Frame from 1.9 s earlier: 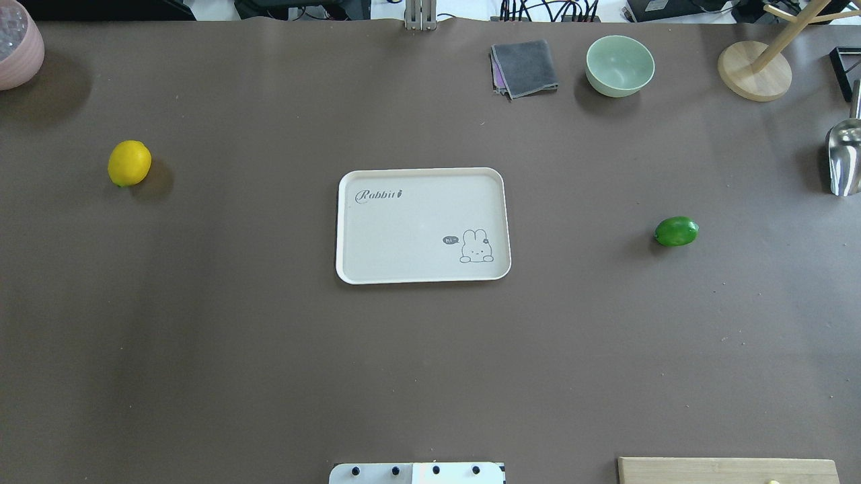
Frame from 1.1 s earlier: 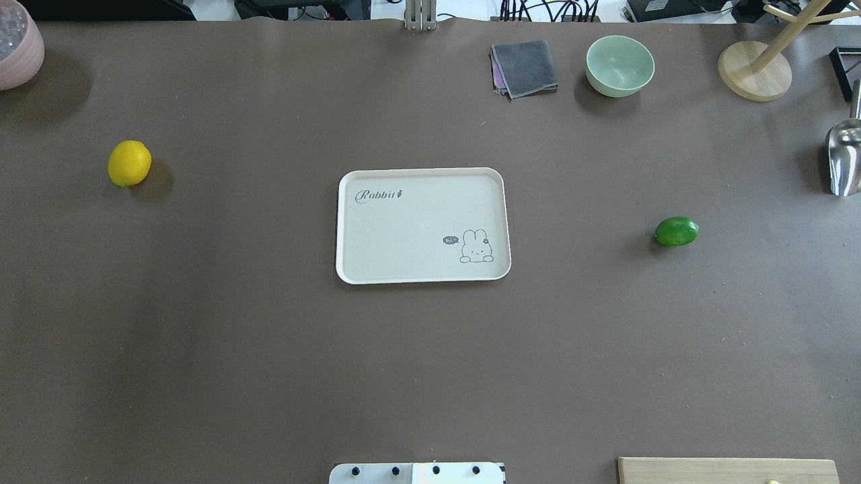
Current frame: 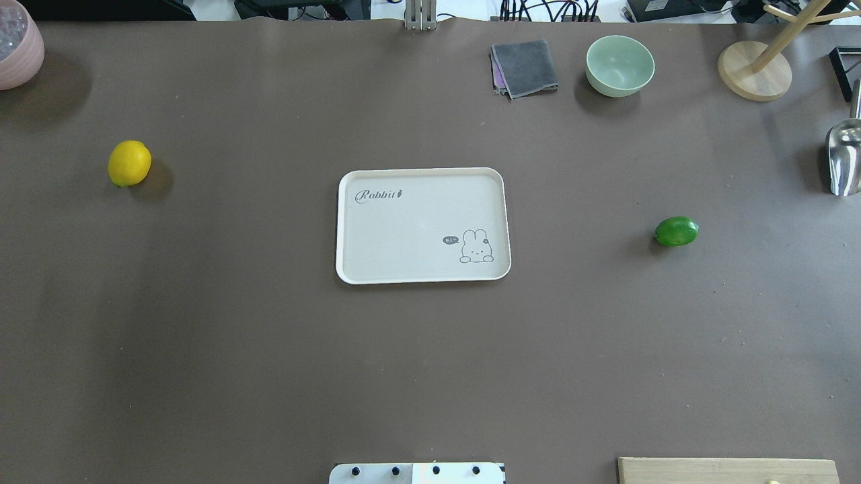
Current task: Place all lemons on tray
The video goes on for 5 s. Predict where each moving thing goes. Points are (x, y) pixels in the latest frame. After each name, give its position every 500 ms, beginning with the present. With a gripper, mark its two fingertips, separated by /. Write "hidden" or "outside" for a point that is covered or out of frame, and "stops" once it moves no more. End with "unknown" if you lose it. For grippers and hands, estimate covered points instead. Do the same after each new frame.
yellow lemon: (129, 163) (129, 163) (129, 163) (129, 163) (131, 163) (134, 164) (145, 160) (223, 166) (315, 189) (379, 206) (421, 212)
robot's left gripper: outside outside/(28, 161) (68, 147)/(106, 158) (95, 155)/(132, 169) (99, 160)/(137, 175) (109, 160)/(146, 174) (129, 162)/(157, 168) (201, 166)/(232, 163) (302, 195)/(335, 187) (347, 217)/(387, 206) (316, 201)/(362, 188)
robot's right gripper: outside (833, 221)/outside (792, 224)/(843, 217) (791, 226)/(841, 220) (790, 226)/(841, 220) (790, 226)/(841, 220) (789, 225)/(840, 219) (787, 222)/(837, 215) (774, 215)/(825, 209) (723, 210)/(775, 208) (689, 220)/(741, 220)

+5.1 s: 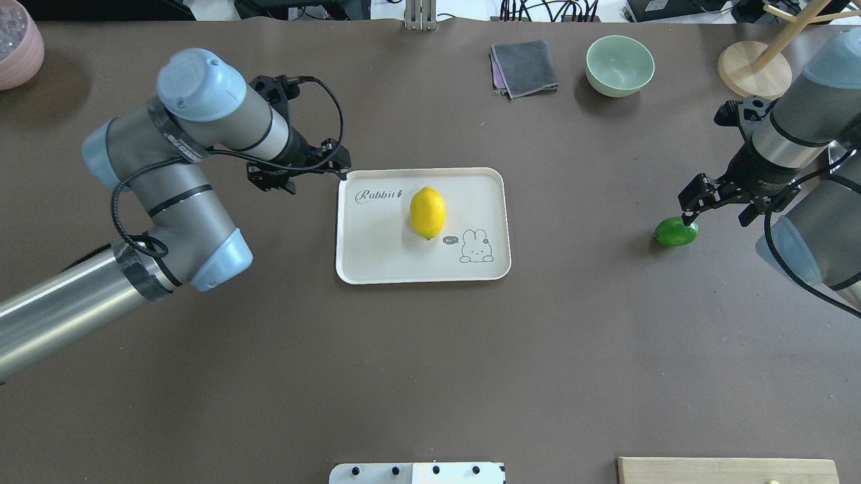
yellow lemon: (428, 212) (455, 209) (480, 210) (488, 206) stops
green lime: (677, 231) (677, 231) (677, 231) (677, 231) (677, 231) (675, 230) (634, 213) (567, 190) (484, 203) (449, 226) (445, 241)
robot's left gripper: (296, 190)/(343, 178) (204, 144)/(250, 142) (193, 141)/(238, 142) stops
robot's right gripper: (687, 221)/(739, 222) (688, 217)/(743, 232) (687, 209)/(732, 239) (674, 200)/(710, 235) (667, 205)/(701, 241) (659, 217)/(691, 250) (625, 210)/(647, 232) (550, 185)/(575, 207) (469, 201)/(498, 219) (431, 226)/(463, 237) (429, 225)/(468, 239)

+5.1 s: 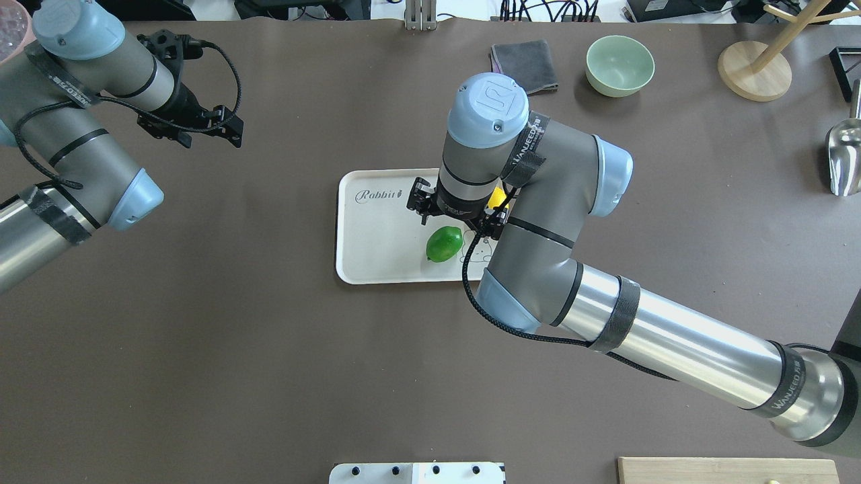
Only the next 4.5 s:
robot's left gripper: (191, 143)/(237, 143) (176, 139)/(222, 139) (75, 134)/(119, 140) outside outside outside outside outside outside outside
robot's right gripper: (429, 222)/(475, 238) (456, 199)/(505, 218) (537, 177)/(587, 190) (674, 167)/(726, 172) (809, 206)/outside outside outside outside outside outside

